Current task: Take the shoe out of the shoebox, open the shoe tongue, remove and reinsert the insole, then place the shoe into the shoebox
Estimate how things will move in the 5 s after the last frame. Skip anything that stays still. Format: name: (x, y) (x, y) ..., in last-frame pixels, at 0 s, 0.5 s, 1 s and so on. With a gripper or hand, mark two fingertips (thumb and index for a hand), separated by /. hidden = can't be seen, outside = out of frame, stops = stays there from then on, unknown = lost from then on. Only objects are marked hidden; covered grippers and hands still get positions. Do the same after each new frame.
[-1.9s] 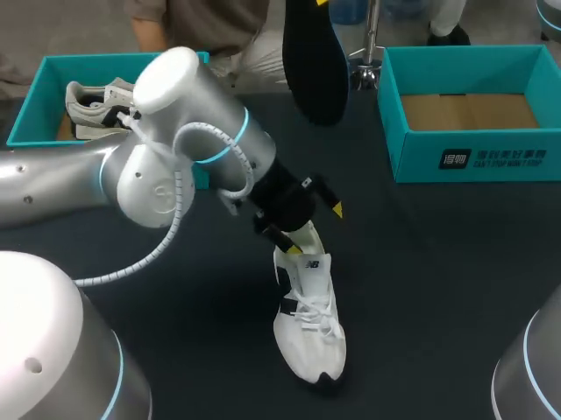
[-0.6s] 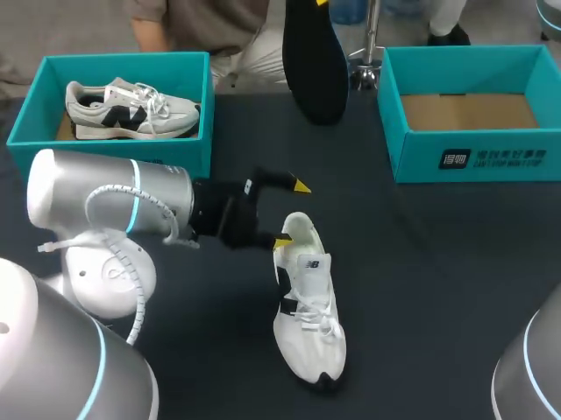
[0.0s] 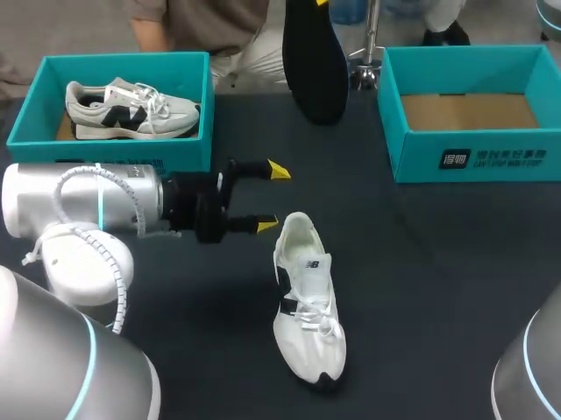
black and blue insole: (314, 31) (314, 31) (314, 31) (314, 31) (331, 45) (337, 83) (317, 119) (297, 136) (290, 140) (289, 144) (292, 152)
left gripper: (291, 178)/(279, 222) (290, 159)/(282, 206) (280, 136)/(275, 184) (282, 132)/(279, 178) (278, 130)/(275, 173) (273, 131)/(273, 173) (280, 128)/(278, 168) (282, 128)/(280, 165) (284, 136)/(283, 155) (286, 143)/(285, 149) (289, 148)/(288, 154)
right gripper: (317, 3)/(321, 7) (317, 3)/(321, 7) (317, 3)/(321, 7) (317, 3)/(321, 7) (335, 9)/(340, 14) (340, 47)/(345, 52) (319, 84)/(323, 89) (298, 103)/(303, 108) (289, 109)/(293, 114) (288, 107)/(297, 112) (299, 92)/(319, 96)
hand on the right: outside outside outside outside outside outside (329, 58)/(344, 63) (323, 62)/(338, 67) (322, 60)/(337, 65) (321, 62)/(336, 67) (320, 67)/(335, 73)

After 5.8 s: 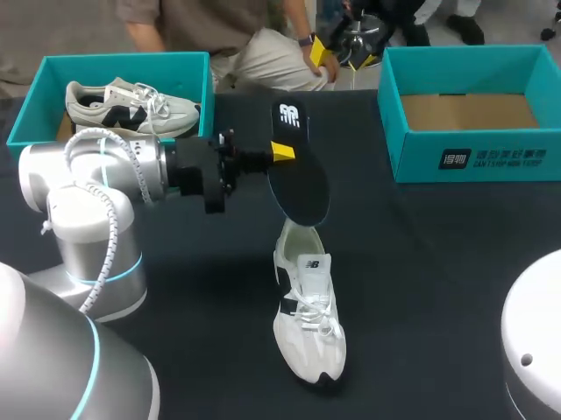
black and blue insole: (296, 165) (296, 167) (297, 168) (299, 171) (300, 171) (302, 171) (290, 149) (295, 142) (293, 142) (296, 126) (299, 120)
left gripper: (295, 157)/(293, 162) (295, 159)/(293, 164) (295, 160)/(294, 165) (297, 162)/(295, 166) (299, 161)/(297, 165) (301, 160)/(299, 165) (292, 142)/(291, 147) (296, 134)/(295, 140) (295, 136)/(294, 142) (296, 129)/(295, 135) (297, 127)/(297, 134)
right gripper: (316, 67)/(356, 72) (318, 71)/(367, 68) (320, 74)/(375, 65) (320, 74)/(376, 64) (318, 73)/(374, 63) stops
hand on the left: outside outside outside outside outside (258, 0)/(270, 4) (252, 0)/(264, 1) (238, 0)/(250, 1) stops
hand on the right: (318, 75)/(332, 82) (318, 75)/(332, 82) (318, 75)/(332, 82) (316, 76)/(326, 84) (309, 78)/(311, 87) (302, 81)/(296, 91) (303, 75)/(299, 89) (300, 71)/(295, 87) (296, 71)/(293, 86) (293, 70)/(288, 85) (290, 70)/(285, 85)

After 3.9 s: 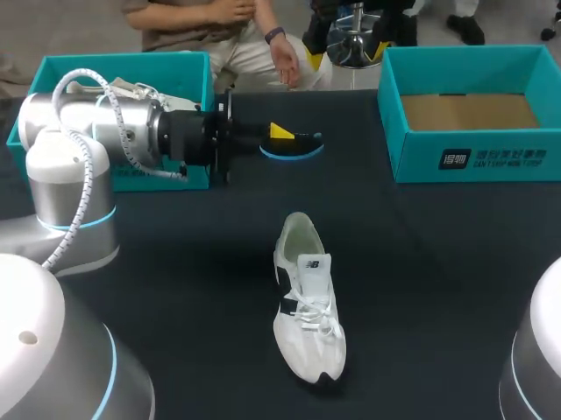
black and blue insole: (292, 145) (295, 129) (299, 118) (300, 125) (304, 124) (306, 116) (309, 106) (309, 100) (308, 98) (304, 100) (304, 102)
left gripper: (295, 137)/(294, 144) (295, 131)/(295, 137) (297, 126)/(297, 132) (299, 131)/(299, 137) (303, 130)/(303, 136) (305, 124)/(305, 129) (307, 114)/(307, 119) (307, 108)/(307, 111) (307, 104)/(307, 107) (302, 100)/(303, 99) (302, 99)/(303, 96)
right gripper: (316, 71)/(372, 62) (316, 71)/(372, 62) (316, 71)/(372, 62) (329, 63)/(387, 52) (339, 54)/(400, 41) stops
hand on the right: (297, 71)/(294, 87) (294, 70)/(289, 85) (291, 69)/(285, 84) (291, 72)/(285, 86) (290, 77)/(284, 91) (283, 81)/(277, 94) (278, 83)/(272, 95) stops

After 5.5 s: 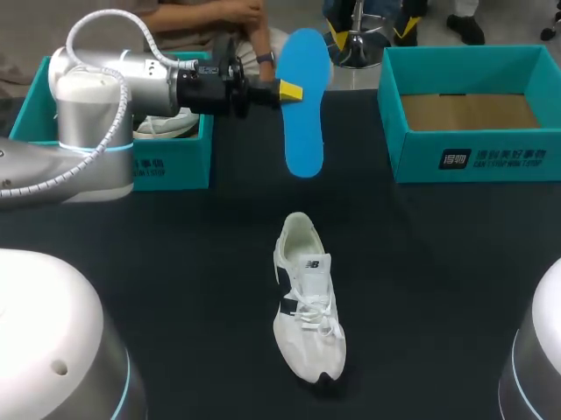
black and blue insole: (303, 101) (303, 101) (303, 101) (303, 101) (293, 82) (287, 88) (286, 90) (287, 91) (277, 114) (276, 126) (276, 126)
left gripper: (302, 96)/(302, 94) (302, 96)/(302, 94) (302, 96)/(302, 94) (302, 96)/(302, 94) (291, 84)/(291, 85) (284, 97)/(284, 100) (284, 99)/(283, 103) (285, 102)/(284, 107) (274, 121)/(272, 127) (273, 127)/(271, 133) (273, 123)/(271, 132)
right gripper: (340, 51)/(401, 38) (329, 55)/(390, 45) (319, 57)/(381, 49) stops
hand on the left: (251, 0)/(261, 6) (249, 0)/(260, 6) (248, 0)/(259, 5) (248, 0)/(259, 5) (248, 0)/(259, 5) (249, 0)/(261, 5) (248, 0)/(259, 5) (247, 0)/(257, 6) (250, 3)/(260, 15) (245, 0)/(255, 3) (261, 17)/(269, 34)

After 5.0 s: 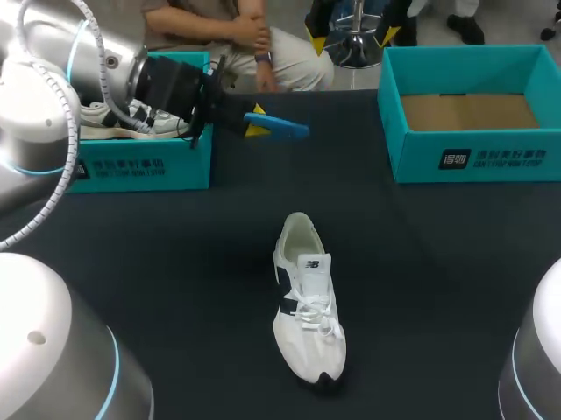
black and blue insole: (276, 126) (273, 135) (270, 143) (270, 131) (270, 117) stops
left gripper: (273, 123)/(271, 132) (271, 128)/(269, 135) (269, 133)/(268, 138) (270, 121)/(268, 126) (271, 108)/(269, 113) stops
right gripper: (318, 55)/(381, 47) (318, 55)/(381, 47) (318, 55)/(381, 47) (318, 55)/(381, 47) (318, 54)/(380, 47) (315, 47)/(376, 43) (312, 40)/(372, 39) (315, 45)/(364, 56) (321, 52)/(356, 78) (326, 60)/(348, 100) (311, 77)/(329, 116)
hand on the left: (261, 17)/(269, 34) (252, 9)/(262, 20) (244, 2)/(254, 6) (238, 0)/(248, 7) (236, 0)/(244, 10) (242, 0)/(250, 10) (247, 0)/(256, 10) stops
hand on the right: (276, 86)/(267, 96) (270, 85)/(260, 97) (263, 84)/(253, 97) (259, 84)/(248, 97) stops

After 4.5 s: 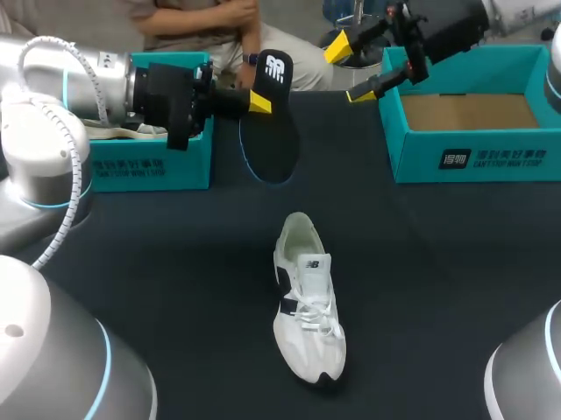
black and blue insole: (270, 120) (270, 120) (270, 120) (270, 119) (270, 119) (270, 118) (271, 119) (286, 115) (297, 115) stops
left gripper: (272, 110)/(270, 115) (272, 110)/(270, 115) (272, 110)/(270, 115) (271, 110)/(270, 115) (271, 110)/(269, 115) (272, 109)/(270, 115) (272, 109)/(270, 115) (267, 99)/(252, 135) (253, 93)/(227, 141) (246, 90)/(215, 138) (253, 101)/(215, 146)
right gripper: (326, 60)/(348, 100) (311, 77)/(329, 116) (293, 88)/(309, 128) (275, 95)/(293, 130) (268, 109)/(285, 135) (274, 119)/(278, 123) (274, 120)/(278, 124) (289, 115)/(293, 120) (301, 115)/(304, 121) stops

